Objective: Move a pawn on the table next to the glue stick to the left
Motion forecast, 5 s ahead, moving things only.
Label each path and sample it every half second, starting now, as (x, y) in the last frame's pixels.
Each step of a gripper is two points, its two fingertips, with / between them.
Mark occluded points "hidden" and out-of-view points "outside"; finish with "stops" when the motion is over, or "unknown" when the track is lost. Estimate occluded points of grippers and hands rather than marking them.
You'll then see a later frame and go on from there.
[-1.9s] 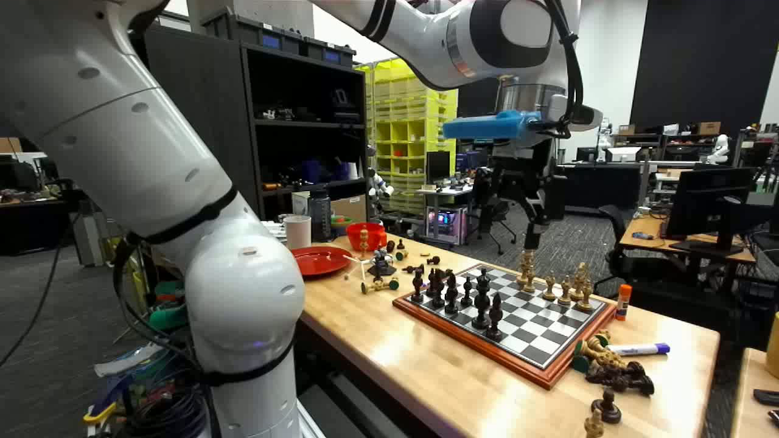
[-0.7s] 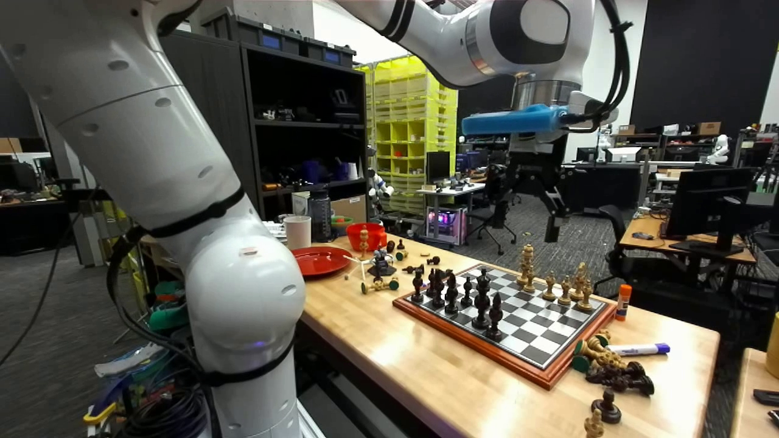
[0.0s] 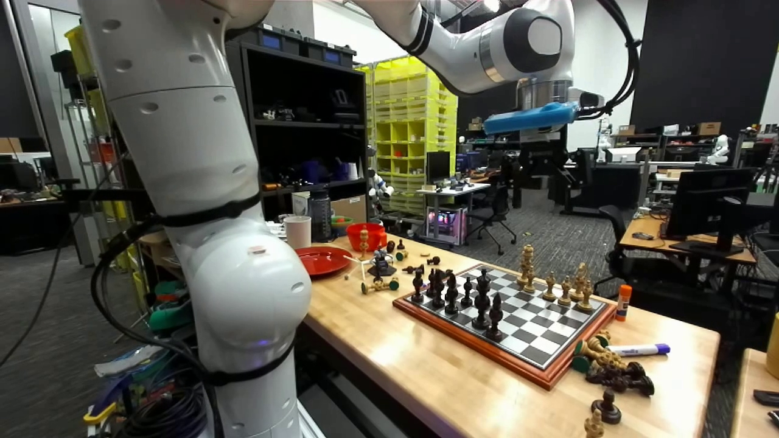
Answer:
gripper: (567, 213)/(519, 211) (576, 215)/(530, 214) (572, 216)/(528, 215) (552, 221)/(513, 220) (545, 222)/(510, 222) (527, 211)/(496, 212) (492, 219)/(466, 219) (482, 224)/(459, 223) (478, 227)/(455, 226) (451, 229)/(430, 227) (431, 228)/(411, 225)

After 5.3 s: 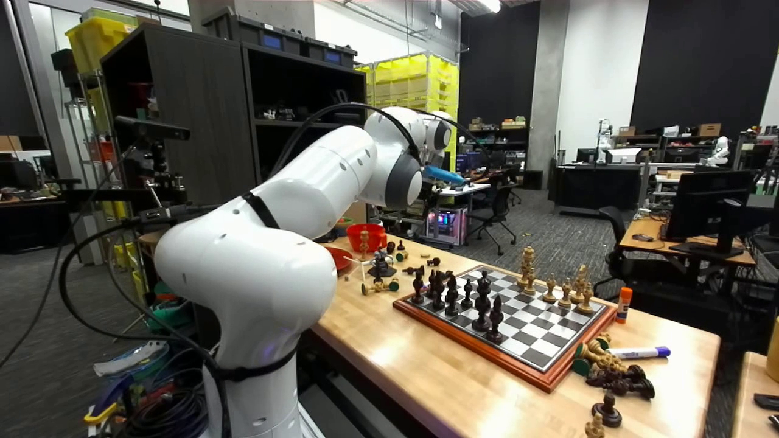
gripper: (422, 219)/(403, 215) (401, 214)/(383, 211) (402, 219)/(381, 219) (400, 213)/(377, 214) (399, 206)/(375, 209) (435, 208)/(409, 210) (456, 224)/(430, 224) (458, 240)/(432, 239) (454, 246)/(428, 244) (449, 254)/(424, 249) (439, 254)/(415, 247)

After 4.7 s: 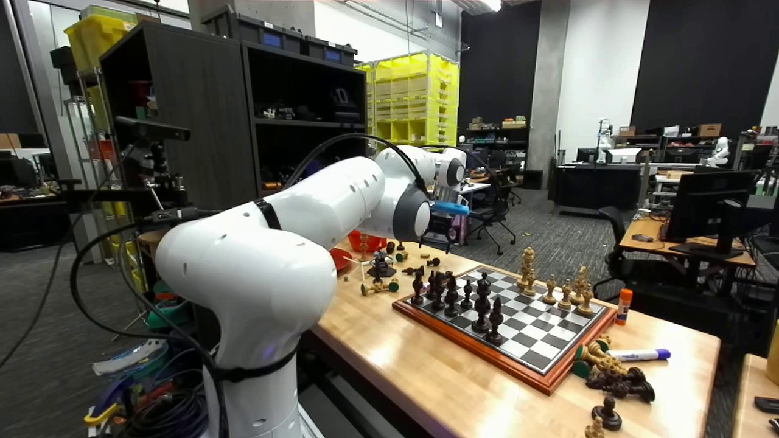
gripper: (445, 253)/(421, 248) (435, 256)/(411, 248) (431, 260)/(406, 251) (438, 265)/(412, 256) (449, 270)/(422, 263) (453, 268)/(426, 263) (453, 267)/(427, 263) (452, 267)/(436, 265) (450, 266)/(442, 266) (449, 265)/(441, 265) (444, 258)/(436, 257)

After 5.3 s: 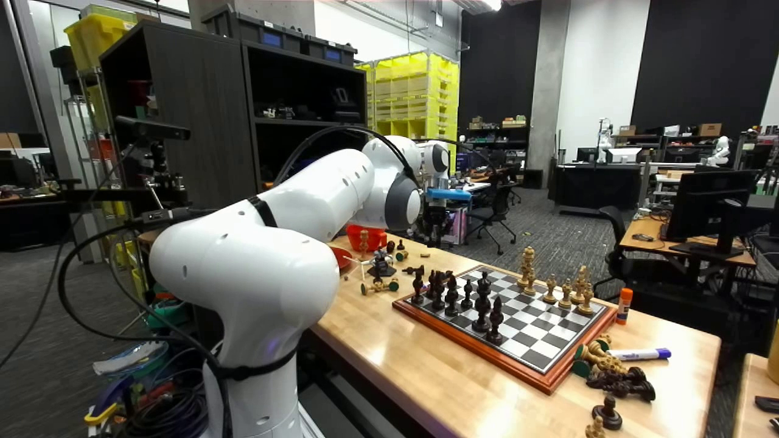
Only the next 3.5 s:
dark chess pawn: (432, 241) (417, 235) (410, 232) (405, 235) (408, 240) (421, 254) stops
gripper: (437, 248)/(430, 248) (425, 239)/(419, 239) (415, 238)/(409, 239) (408, 241)/(403, 241) (408, 242)/(401, 242) (414, 240)/(399, 240) (424, 241)/(407, 241) (448, 233)/(425, 233)

